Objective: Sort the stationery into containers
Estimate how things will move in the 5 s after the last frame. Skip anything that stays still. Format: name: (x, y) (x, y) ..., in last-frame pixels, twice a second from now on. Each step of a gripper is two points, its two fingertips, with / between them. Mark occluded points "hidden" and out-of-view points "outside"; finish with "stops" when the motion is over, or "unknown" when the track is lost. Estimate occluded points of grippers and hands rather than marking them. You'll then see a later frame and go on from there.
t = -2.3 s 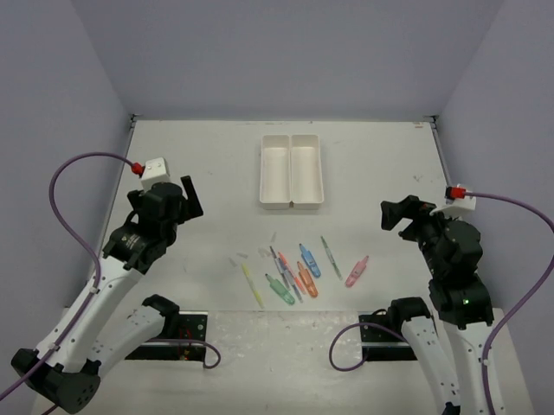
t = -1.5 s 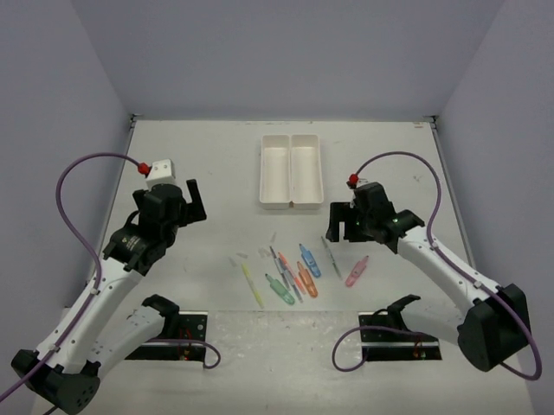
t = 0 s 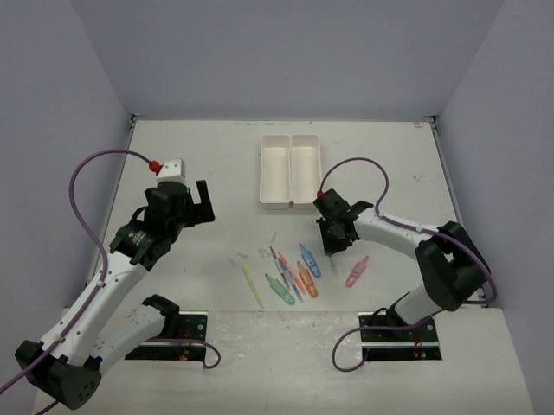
green pen: (330, 255) (346, 233) (351, 231) (352, 233) (343, 236) (311, 242) (296, 241) (295, 234) stops
clear pen cap: (274, 237) (274, 237) hidden hidden hidden (287, 197) (294, 196) (295, 196) stops
robot's left gripper: (177, 209)/(210, 204) (257, 217)/(277, 221) (270, 228)/(280, 230) (274, 232)/(276, 233) (276, 230)/(276, 230) (285, 183)/(285, 183) (294, 185)/(294, 185) (293, 185)/(293, 185) (297, 192)/(297, 192) stops
robot's right gripper: (329, 252)/(330, 252) (348, 225)/(349, 225) (350, 233)/(351, 233) (351, 234)/(352, 233) (350, 233)/(351, 233) (306, 248)/(307, 247) (295, 243)/(296, 242) (295, 236)/(295, 235) stops

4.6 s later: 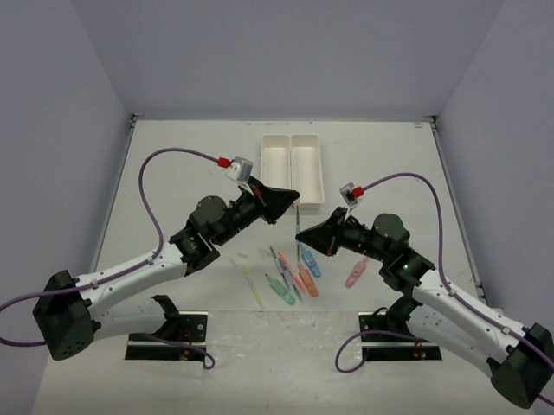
green pen: (298, 233) (299, 233) (297, 230) (299, 224) (297, 220) (296, 215) (298, 213) (300, 212) (300, 213) (298, 207) (296, 201)
clear pen cap: (297, 200) (297, 200) (297, 201) (298, 201) (295, 196) (292, 192) (295, 189) (297, 188) (295, 188) (293, 185) (291, 180)
robot's left gripper: (297, 192)/(297, 192) (297, 192)/(297, 192) (297, 194)/(297, 194) (298, 193)/(298, 193) (298, 196)/(303, 199) (303, 202)/(303, 202) (302, 195)/(309, 203) (298, 182)/(308, 192) (295, 180)/(307, 191) (302, 185)/(302, 186) (300, 177)/(300, 177)
robot's right gripper: (297, 235)/(297, 235) (298, 235)/(299, 234) (296, 232)/(297, 232) (297, 224)/(298, 224) (297, 220)/(298, 219) (295, 218)/(296, 217) (286, 222)/(287, 221) (288, 221)/(288, 220) (288, 223)/(288, 222) (288, 224)/(288, 223) (285, 211)/(285, 210)

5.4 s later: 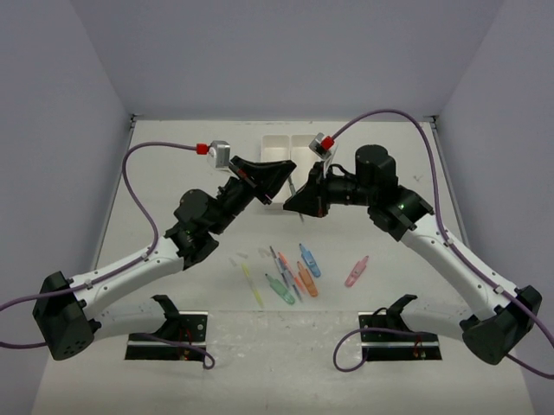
green pen: (295, 196) (296, 198) (298, 191) (312, 149) (309, 165) (312, 171) (315, 176) stops
clear pen cap: (289, 176) (296, 176) (303, 170) (318, 127) hidden hidden hidden (315, 166) stops
pink highlighter: (357, 271) (357, 271) (357, 271) (357, 271) (357, 271) (357, 271) (357, 271) (356, 272) (356, 272) (340, 249) (322, 222)
robot's left gripper: (296, 168)/(297, 168) (302, 171)/(303, 171) (280, 160)/(307, 170) (219, 179)/(254, 177) (204, 206)/(239, 206) (195, 210)/(230, 211) (191, 218)/(225, 220) (195, 217)/(228, 221) (196, 216)/(229, 222) (212, 217)/(243, 221) (292, 199)/(311, 205)
robot's right gripper: (285, 202)/(286, 201) (282, 206)/(283, 205) (284, 202)/(284, 201) (308, 151)/(310, 151) (307, 172)/(309, 172) (309, 178)/(323, 178) (340, 238)/(369, 247) (350, 258)/(373, 272) (352, 274)/(361, 278) (340, 254)/(346, 256) (315, 227)/(321, 225)

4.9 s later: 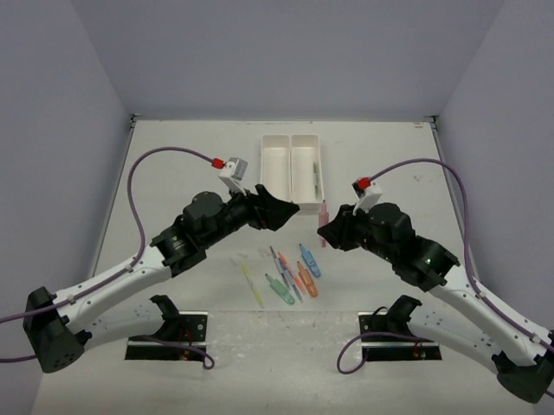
pink highlighter: (324, 224) (316, 218) (310, 218) (302, 218) (298, 211) (298, 203) (306, 207) (311, 206) (310, 207) (304, 219) (303, 232)
robot's left gripper: (277, 201)/(297, 206) (305, 202)/(315, 207) (314, 201)/(316, 203) (305, 198)/(307, 198) (296, 187)/(298, 187) (302, 189)/(304, 190) (315, 199)/(316, 200) (314, 198)/(315, 199) (282, 174)/(307, 179) (293, 191)/(301, 192) (304, 199)/(304, 200)
robot's right gripper: (320, 229)/(326, 228) (312, 224)/(317, 221) (306, 224)/(311, 221) (301, 224)/(306, 220) (297, 242)/(315, 229) (305, 228)/(315, 222) (299, 225)/(303, 221) (302, 217)/(303, 216) (303, 220)/(305, 219) (303, 247)/(303, 244) (301, 248)/(301, 245)

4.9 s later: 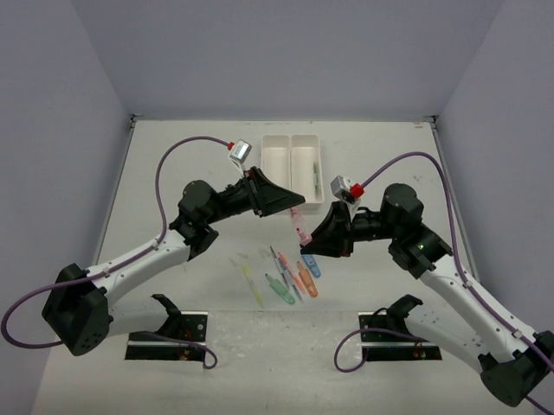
pink highlighter: (301, 227) (303, 231) (298, 215) (298, 214) (302, 212) (297, 205) (295, 197) (282, 169) (274, 176) (274, 182) (274, 182)
robot's left gripper: (304, 198)/(304, 199) (305, 200)/(305, 201) (299, 194)/(299, 194) (299, 190)/(299, 192) (310, 195)/(311, 196) (301, 188)/(302, 190) (299, 190)/(301, 191) (284, 141)/(287, 141) (272, 167)/(281, 168) (255, 137)/(285, 139) (213, 182)/(243, 184)
robot's right gripper: (301, 248)/(301, 245) (301, 242)/(300, 239) (297, 233)/(298, 230) (296, 230)/(297, 228) (297, 218)/(297, 216) (291, 211)/(292, 209) (290, 216)/(300, 199) (329, 203)/(355, 197) (338, 208)/(366, 203) (318, 224)/(340, 221) (306, 259)/(318, 255)

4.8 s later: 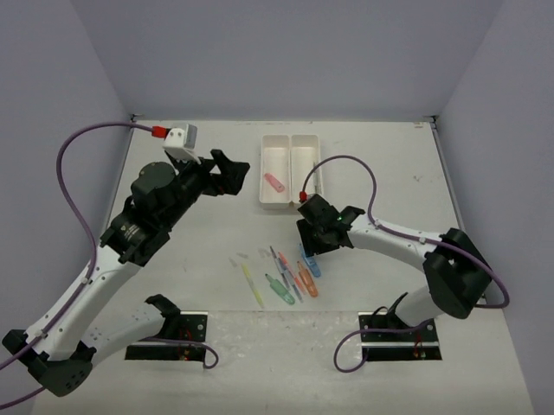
blue highlighter: (310, 260) (310, 260) (317, 256) (322, 232) (318, 227) (316, 226) (304, 215) (295, 184) (297, 201) (299, 211) (298, 205)
robot's left gripper: (217, 161)/(248, 164) (209, 194)/(240, 196) (226, 204)/(254, 206) (293, 213)/(308, 216) (319, 205)/(323, 206) (321, 206)/(322, 206) (310, 196)/(311, 196) (300, 171)/(301, 171) (304, 186)/(304, 186) (306, 198)/(306, 198) (304, 187)/(307, 192)
robot's right gripper: (307, 253)/(321, 249) (306, 261)/(318, 257) (316, 253)/(323, 251) (319, 229)/(326, 227) (314, 227)/(321, 225) (313, 226)/(319, 224) (301, 221)/(307, 218) (305, 233)/(325, 226) (297, 218)/(304, 216) (289, 212)/(292, 210) (292, 215)/(294, 213)

